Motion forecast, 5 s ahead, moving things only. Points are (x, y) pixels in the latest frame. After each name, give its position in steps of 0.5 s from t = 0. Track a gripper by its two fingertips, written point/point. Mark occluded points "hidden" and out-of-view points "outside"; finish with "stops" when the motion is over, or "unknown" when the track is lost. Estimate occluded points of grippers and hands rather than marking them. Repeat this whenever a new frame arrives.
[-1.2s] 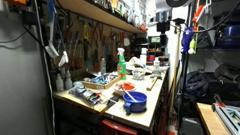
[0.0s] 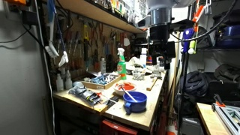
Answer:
blue cup with handle: (135, 102) (135, 102) (135, 102) (135, 102) (135, 102) (135, 100) (135, 89) (135, 74) (135, 74) (134, 73) (134, 76)
white pen: (129, 94) (129, 94) (129, 94) (129, 94) (129, 94) (129, 93) (128, 84) (129, 69) (129, 69) (129, 70) (129, 75)
gripper: (155, 65)/(166, 69) (153, 70)/(156, 74) (153, 71)/(153, 76) (149, 80)/(145, 86) (147, 92)/(142, 97) (144, 99)/(143, 100) (139, 83)/(138, 83) (140, 74)/(139, 74) (136, 67)/(136, 67) (141, 73)/(140, 73) (141, 75)/(140, 75)

